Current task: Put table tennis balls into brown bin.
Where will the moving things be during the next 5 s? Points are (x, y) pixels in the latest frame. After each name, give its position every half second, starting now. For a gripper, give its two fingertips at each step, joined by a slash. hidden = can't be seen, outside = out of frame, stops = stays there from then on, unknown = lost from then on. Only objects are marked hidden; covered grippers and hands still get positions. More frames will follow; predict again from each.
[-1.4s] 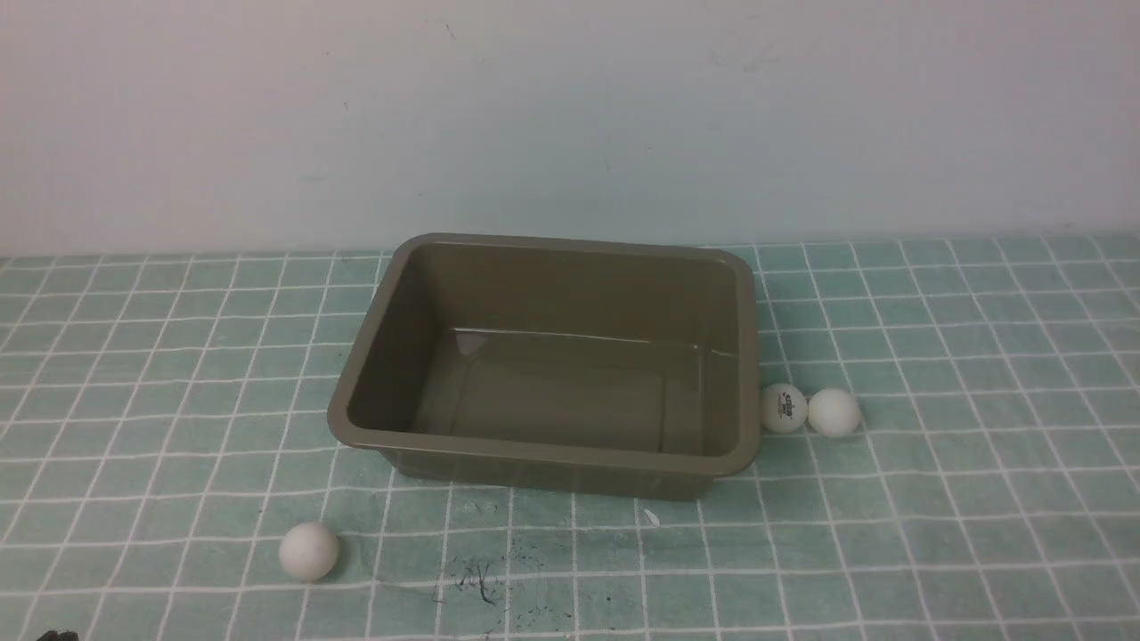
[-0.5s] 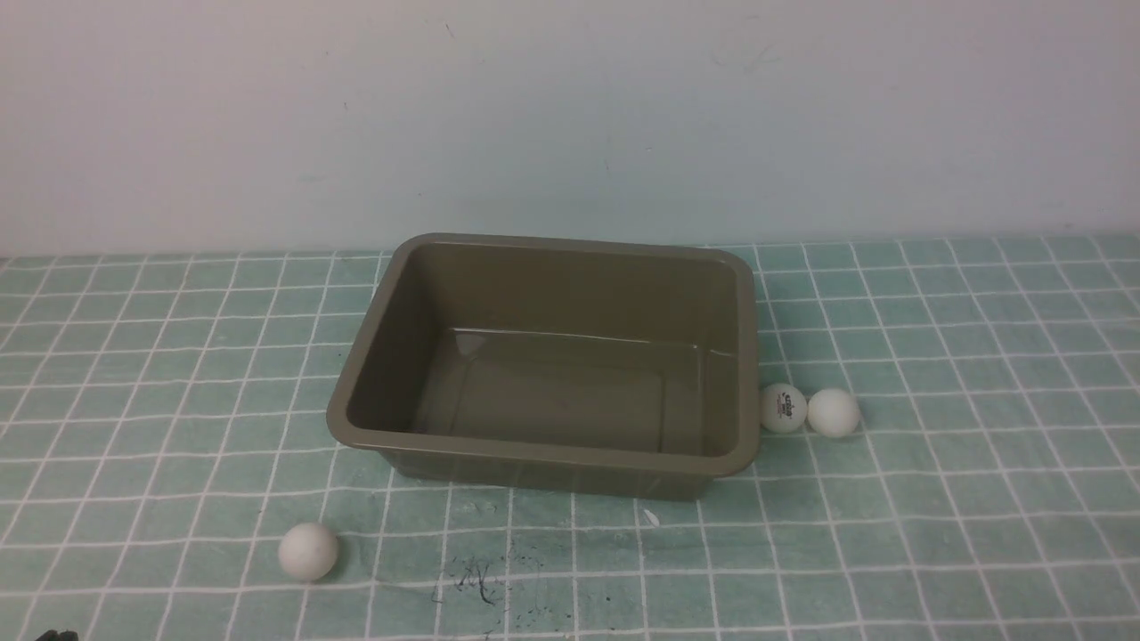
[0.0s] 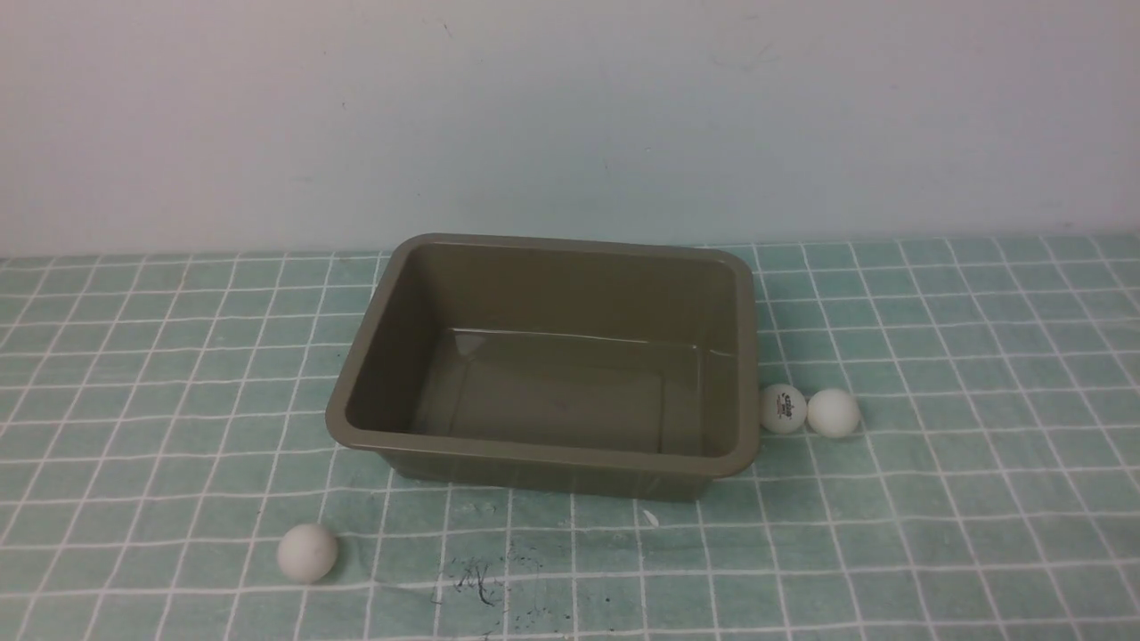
white table tennis ball: (308, 552) (308, 552) (308, 552) (305, 555) (342, 481) (437, 394) (509, 444) (568, 452) (627, 461) (650, 463) (630, 461)
white table tennis ball: (834, 413) (834, 413) (834, 413) (834, 413) (834, 413) (834, 413) (859, 409) (800, 274) (641, 411) (584, 397) (598, 385)
white table tennis ball with logo: (782, 408) (782, 408) (782, 408) (782, 408) (782, 408) (782, 408) (782, 408) (782, 408) (782, 408) (782, 408) (708, 350)
robot's left gripper: outside (174, 455)/(174, 455) (281, 530)/(281, 530) (290, 531)/(352, 549) (307, 465)/(354, 479) (427, 374)/(473, 384) (344, 260)/(352, 262) (289, 389)/(289, 389) (327, 414)/(327, 414) (322, 396)/(322, 396) (309, 384)/(309, 384)
robot's right gripper: outside outside outside (1076, 406)/(1076, 406) (1044, 331)/(1058, 331) (852, 360)/(921, 352) (829, 416)/(888, 411) (771, 283)/(815, 280) (796, 262)/(874, 240) (775, 383)/(841, 381) (792, 324)/(835, 327)

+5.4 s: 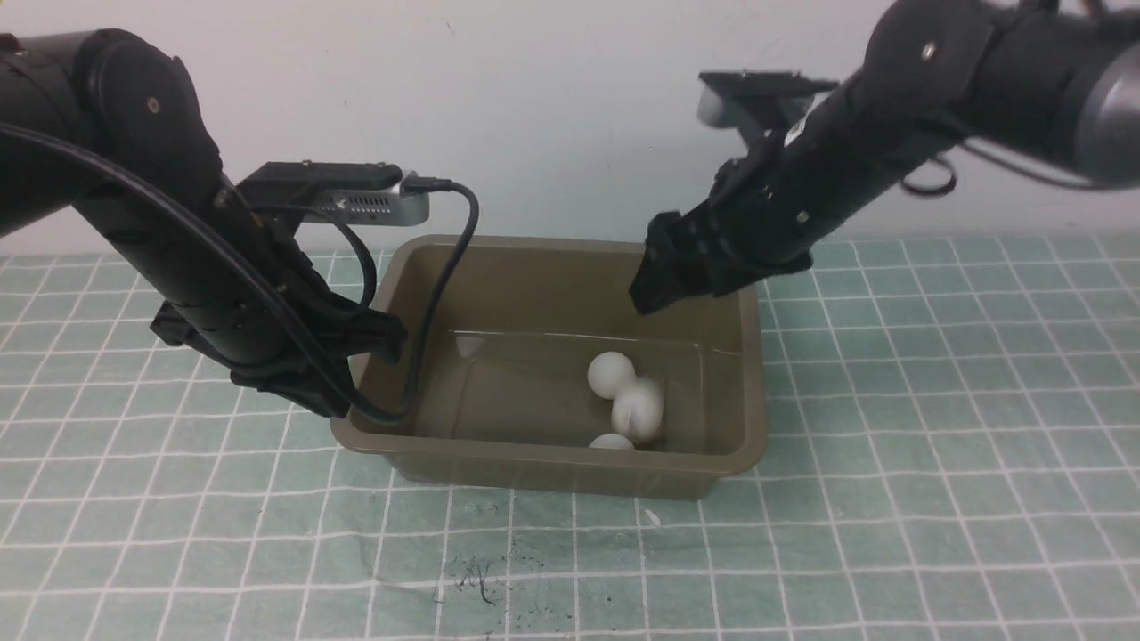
white table tennis ball: (611, 458) (579, 449) (577, 447) (598, 448) (606, 449) (606, 449) (602, 449) stops
white table tennis ball: (611, 374) (634, 370) (629, 376) (621, 389) stops
white table tennis ball with logo: (638, 411) (604, 401) (582, 386) (564, 384) (560, 383) (564, 383) stops
robot's left gripper: (342, 401)/(342, 401) (345, 334)/(345, 334) (278, 355)/(278, 355) (110, 442)/(110, 442) (81, 489)/(81, 489) outside stops
robot's right gripper: (643, 293)/(707, 281) (1100, 118)/(1101, 118) outside outside outside outside outside outside outside outside outside

